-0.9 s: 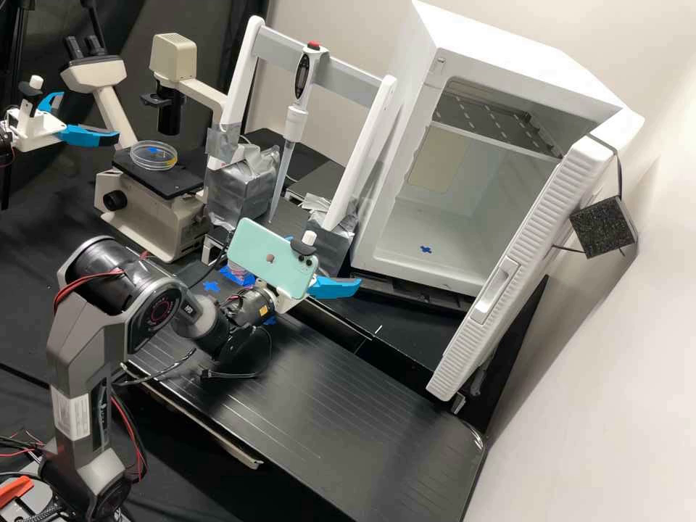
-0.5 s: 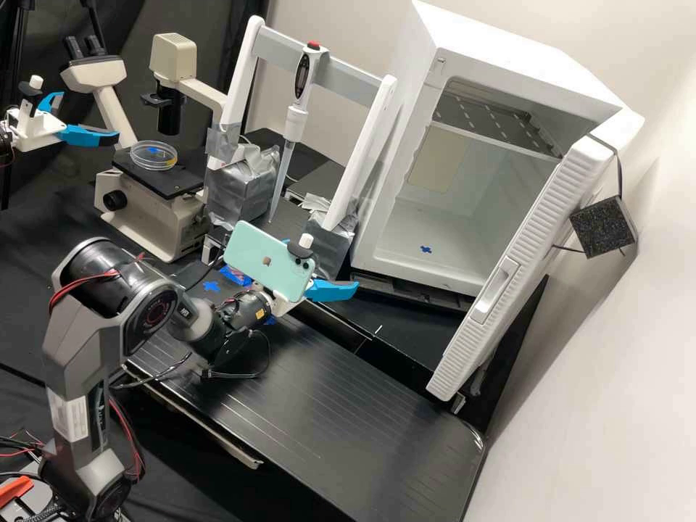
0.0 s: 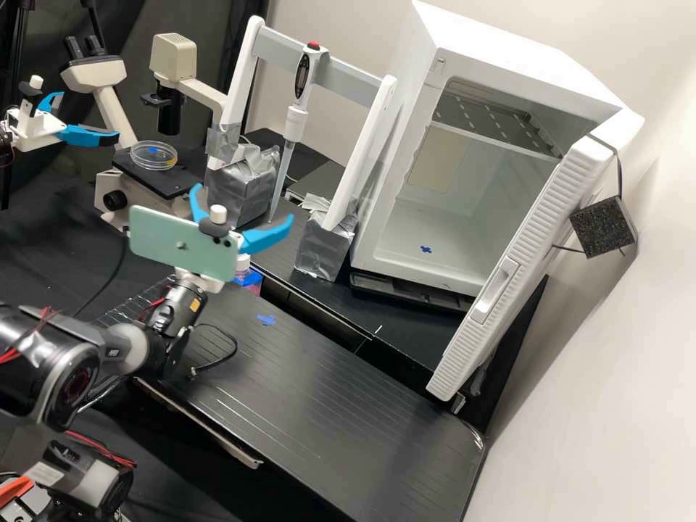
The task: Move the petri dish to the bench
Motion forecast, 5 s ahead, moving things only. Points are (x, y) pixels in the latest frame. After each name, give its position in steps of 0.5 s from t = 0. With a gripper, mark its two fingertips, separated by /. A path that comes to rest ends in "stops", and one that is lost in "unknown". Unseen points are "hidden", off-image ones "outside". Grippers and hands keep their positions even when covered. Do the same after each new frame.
robot's right gripper: (286, 217)/(206, 190) (186, 132)/(91, 134) (172, 123)/(85, 127) (177, 126)/(96, 125) (190, 142)/(115, 135) (188, 147)/(115, 140) (189, 146)/(116, 140) (195, 152)/(123, 148) (178, 154)/(136, 149) stops

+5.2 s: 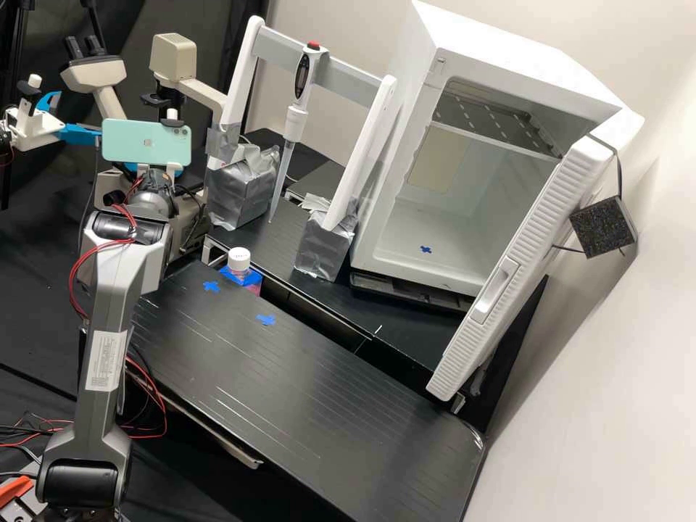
clear petri dish: hidden hidden hidden hidden (185, 189) (233, 240) (257, 274) (273, 306) (275, 315) stops
robot's right gripper: (180, 155)/(138, 149) (182, 157)/(140, 150) (186, 162)/(143, 153) (189, 165)/(142, 157) (215, 200)/(166, 190) (260, 250)/(214, 234) (279, 288)/(235, 269) (298, 329)/(258, 303) (295, 333)/(253, 309) (298, 336)/(256, 314) (307, 343)/(234, 306)

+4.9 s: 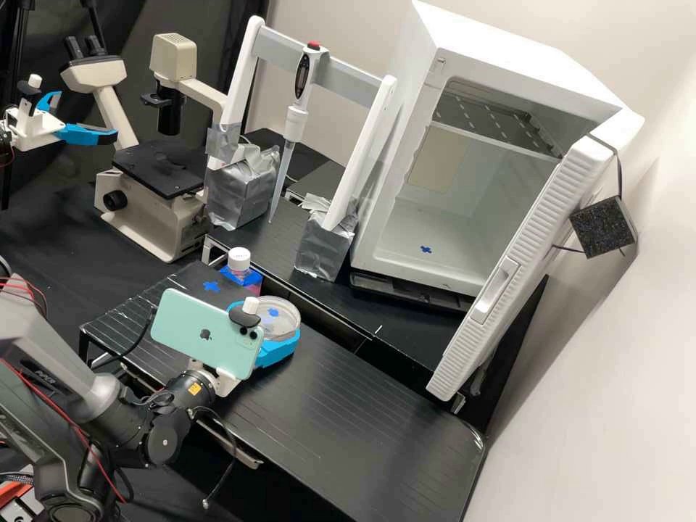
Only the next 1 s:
robot's right gripper: (307, 344)/(234, 307) (306, 312)/(230, 279) (310, 254)/(229, 217)

